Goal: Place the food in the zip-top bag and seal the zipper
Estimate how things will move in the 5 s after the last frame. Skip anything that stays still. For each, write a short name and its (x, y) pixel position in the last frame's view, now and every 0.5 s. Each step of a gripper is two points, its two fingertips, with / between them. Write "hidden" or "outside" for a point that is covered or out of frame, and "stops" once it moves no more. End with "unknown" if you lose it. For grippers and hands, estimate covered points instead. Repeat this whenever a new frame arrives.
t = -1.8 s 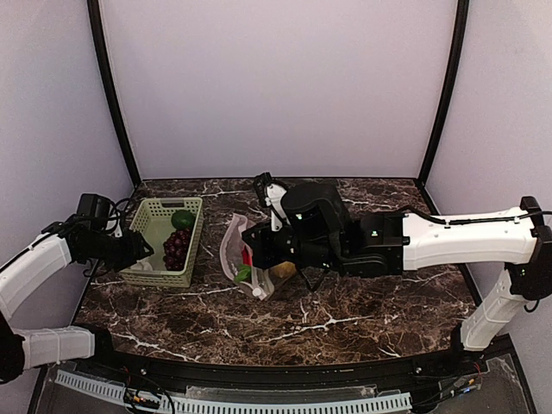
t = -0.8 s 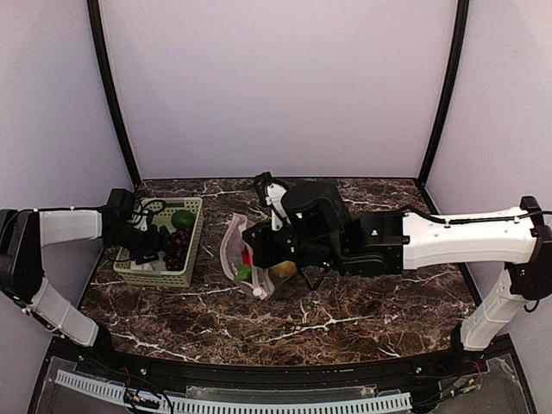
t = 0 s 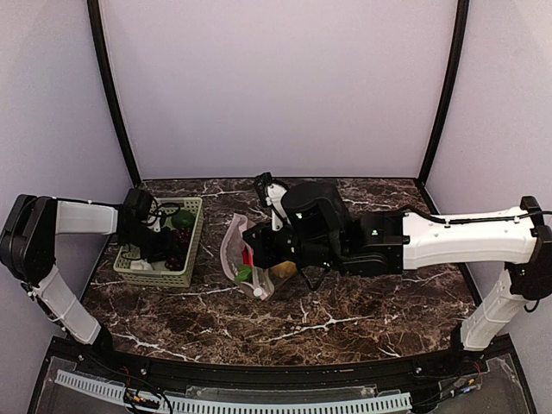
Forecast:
red grape bunch: (177, 250) (176, 250) (165, 252) (162, 248) (177, 239) (192, 231) (225, 247) (235, 246) (239, 246) (234, 253) (214, 275)
clear zip-top bag: (257, 259) (260, 258) (260, 258) (260, 258) (259, 258) (259, 258) (260, 259) (270, 261) (284, 274) (287, 279) (284, 274)
yellow lemon: (283, 267) (285, 267) (285, 267) (285, 267) (284, 267) (284, 268) (284, 268) (290, 273) (310, 295) (313, 308) (306, 306)
red-orange carrot: (248, 256) (251, 254) (251, 254) (251, 254) (251, 254) (250, 254) hidden hidden (286, 276) (291, 282) (287, 272)
white and green cabbage: (248, 274) (250, 274) (250, 274) (250, 274) (250, 274) (249, 274) (250, 277) (261, 284) (265, 293) (266, 297) (270, 291)
left gripper: (176, 238)/(169, 257) (173, 237)/(169, 247) (164, 235)/(162, 242) (161, 230)/(160, 236) (174, 221)/(173, 226) (188, 212)/(187, 216) (229, 225)/(229, 229) (241, 228)/(240, 233) (249, 238)/(248, 244) (248, 239)/(247, 245) (239, 237)/(238, 243)
right gripper: (242, 234)/(242, 237) (246, 232)/(246, 235) (246, 232)/(246, 235) (246, 232)/(246, 235) (245, 232)/(245, 235) (244, 231)/(244, 235) (243, 230)/(243, 234) (243, 227)/(243, 230) (243, 227)/(243, 231) (244, 228)/(244, 231) (246, 218)/(246, 222)

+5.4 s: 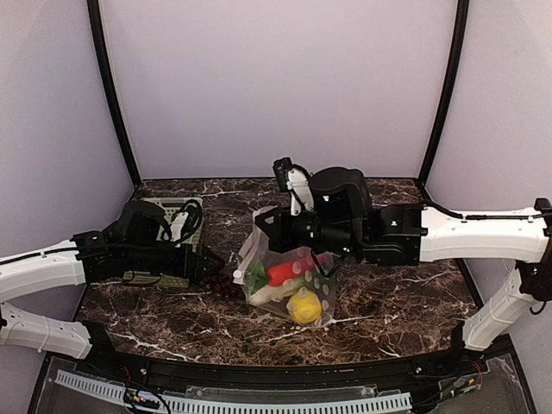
red grape bunch: (221, 283) (225, 285) (226, 285) (226, 284) (226, 281) (223, 267) (221, 245) (229, 234) (239, 232) (247, 250) (256, 261)
yellow lemon: (304, 306) (307, 307) (308, 307) (308, 307) (308, 307) (308, 307) (308, 307) (305, 307) (301, 306) (305, 295) (310, 280)
left gripper: (224, 261)/(221, 270) (227, 276)/(222, 287) (229, 278)/(223, 291) (230, 278)/(225, 290) (228, 275)/(224, 284) (225, 261)/(223, 268) (222, 243)/(221, 249) (229, 230)/(229, 235) (239, 226)/(238, 230) (247, 241)/(246, 246) (258, 246)/(257, 251)
right gripper: (254, 218)/(254, 222) (265, 217)/(265, 221) (268, 217)/(268, 221) (268, 217)/(268, 221) (268, 217)/(268, 221) (268, 218)/(268, 221) (269, 220)/(269, 224) (267, 218)/(267, 221) (266, 214)/(266, 217) (258, 219)/(258, 223) (247, 228)/(247, 231)

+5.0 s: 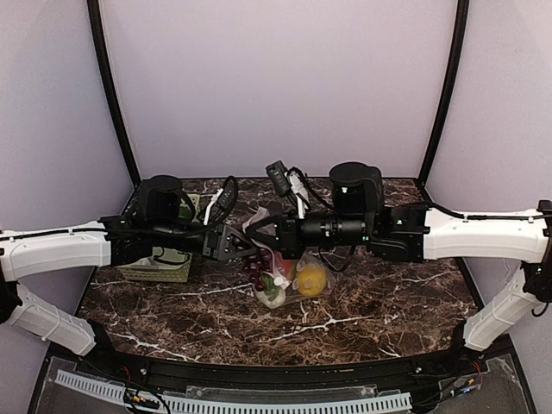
red grape bunch: (257, 261) (253, 258) (248, 255) (240, 246) (231, 236) (230, 234) (228, 231) (232, 233) (245, 244) (259, 252) (272, 256)
clear zip-top bag: (289, 265) (292, 268) (295, 272) (287, 272) (279, 272) (276, 271) (278, 270) (282, 270) (292, 271) (300, 269) (308, 265)
yellow lemon: (310, 279) (316, 288) (322, 297) (313, 302) (303, 307) (299, 308) (300, 307) (304, 305) (316, 300) (326, 293) (334, 284)
red-orange carrot: (284, 266) (288, 267) (293, 269) (288, 270) (283, 271) (282, 271) (282, 269) (285, 268) (291, 268) (297, 265) (303, 260)
white and green cabbage: (273, 292) (278, 293) (283, 294) (277, 295) (270, 296) (267, 295) (267, 293) (271, 293) (281, 293) (288, 293) (293, 291)
left gripper: (259, 247)/(258, 252) (256, 245)/(255, 251) (252, 244)/(251, 249) (245, 237)/(244, 242) (236, 229)/(235, 234) (234, 227)/(233, 232) (231, 224)/(230, 228) (235, 227)/(235, 232) (253, 243)/(252, 248) (266, 249)/(265, 254) (277, 251)/(276, 256)
right gripper: (246, 229)/(246, 232) (245, 226)/(245, 229) (243, 223)/(243, 226) (245, 223)/(245, 226) (246, 223)/(246, 227) (250, 219)/(250, 223) (255, 215)/(255, 219) (259, 213)/(259, 217) stops

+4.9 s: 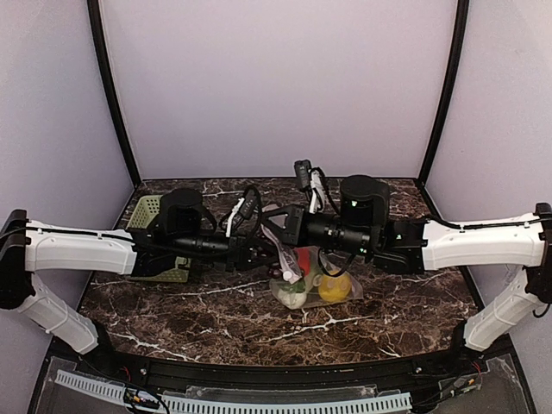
red grape bunch: (271, 257) (274, 254) (272, 248) (271, 247) (246, 237) (229, 227) (218, 217) (242, 253) (255, 264) (262, 263) (253, 256)
clear zip-top bag: (307, 266) (310, 263) (309, 271) (315, 268) (292, 268) (271, 274) (253, 284) (252, 282) (266, 272) (283, 262) (283, 259)
yellow lemon: (334, 286) (336, 278) (334, 301) (342, 289) (320, 297) (298, 296) (276, 292) (274, 287) (286, 276) (301, 264) (306, 263)
red-orange carrot: (302, 260) (306, 257) (310, 264) (311, 262) (290, 264) (267, 274) (241, 288) (237, 289) (255, 277) (278, 260) (279, 255)
white and green cabbage: (292, 292) (296, 286) (293, 292) (303, 290) (282, 289) (266, 299) (253, 315) (258, 312) (272, 298) (288, 281) (289, 278)
left gripper: (276, 251)/(275, 256) (280, 250)/(279, 255) (280, 243)/(279, 248) (280, 245)/(279, 250) (253, 237)/(252, 242) (234, 223)/(233, 228) (219, 206)/(218, 211) (241, 243)/(240, 247) (256, 255)/(255, 259) (264, 252)/(263, 257) (256, 247)/(255, 252)
right gripper: (261, 216)/(261, 219) (263, 217)/(263, 220) (270, 205)/(270, 209) (265, 212)/(265, 216) (257, 210)/(257, 213) (260, 219)/(260, 223) (268, 236)/(268, 239) (267, 230)/(267, 234) (263, 230)/(263, 234) (259, 234)/(259, 237) (261, 239)/(262, 243)

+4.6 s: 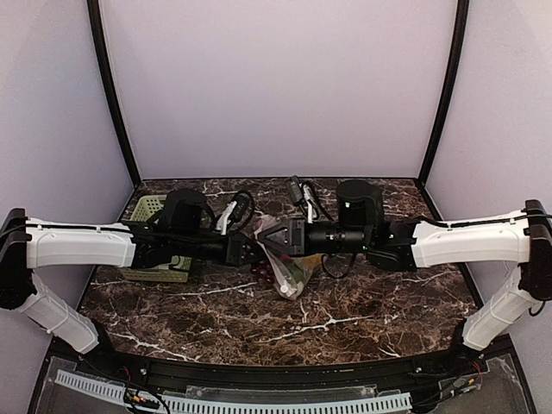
red grape bunch: (264, 262) (249, 254) (234, 247) (224, 242) (224, 244) (227, 243) (224, 244) (235, 240) (254, 229) (255, 228) (260, 220)
clear zip-top bag: (287, 259) (282, 259) (277, 259) (272, 265) (266, 280) stops
red-orange carrot: (284, 256) (277, 255) (270, 254) (261, 259) (251, 275) stops
white and green cabbage: (292, 277) (288, 278) (283, 279) (279, 281) (276, 284) stops
left gripper: (267, 252)/(266, 257) (252, 246)/(251, 251) (237, 240)/(236, 244) (226, 235)/(225, 240) (223, 234)/(222, 239) (226, 230)/(225, 235) (221, 227)/(220, 231) (218, 231)/(217, 237) (194, 272)/(193, 277) (210, 289)/(208, 294) (221, 292)/(219, 299)
right gripper: (258, 235)/(258, 238) (263, 240)/(263, 245) (268, 246)/(268, 252) (266, 240)/(263, 251) (252, 210)/(234, 237) (233, 211)/(210, 247) (226, 223)/(210, 244) (233, 231)/(228, 241) (249, 221)/(247, 229) (250, 220)/(248, 228) (254, 214)/(252, 221)

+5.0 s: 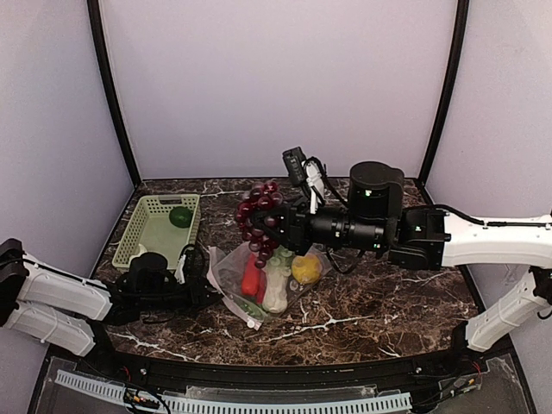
red grape bunch: (260, 220) (262, 219) (267, 212) (249, 192) (236, 216) (236, 216) (242, 225) (239, 215) (255, 247) stops
clear zip-top bag: (266, 280) (266, 280) (260, 253) (261, 252) (262, 253) (261, 251) (257, 245) (251, 242) (253, 249) stops
yellow lemon: (305, 268) (305, 268) (295, 271) (292, 272) (289, 277) (288, 277) (283, 280) (274, 285) (267, 288) stops
red-orange carrot: (251, 275) (251, 275) (250, 251) (250, 250) (249, 254) (248, 254) (246, 255) (237, 256) (237, 245) stops
white and green cabbage: (276, 284) (276, 284) (268, 279) (265, 281) (263, 282) (262, 282) (259, 280) (253, 277) (242, 284) stops
left gripper: (222, 292)/(220, 299) (222, 293)/(221, 297) (232, 246)/(231, 250) (236, 243)/(235, 245) (230, 242)/(229, 245) (231, 240)/(231, 243) (229, 234)/(228, 238) (226, 226)/(225, 229) stops
right gripper: (254, 213)/(252, 221) (256, 212)/(253, 219) (261, 205)/(258, 212) (243, 184)/(241, 192) (230, 207)/(227, 216) (230, 209)/(228, 218) (234, 218)/(235, 227) (224, 204)/(227, 218) (225, 208)/(248, 226) (276, 224)/(279, 231) (281, 235)/(282, 239)

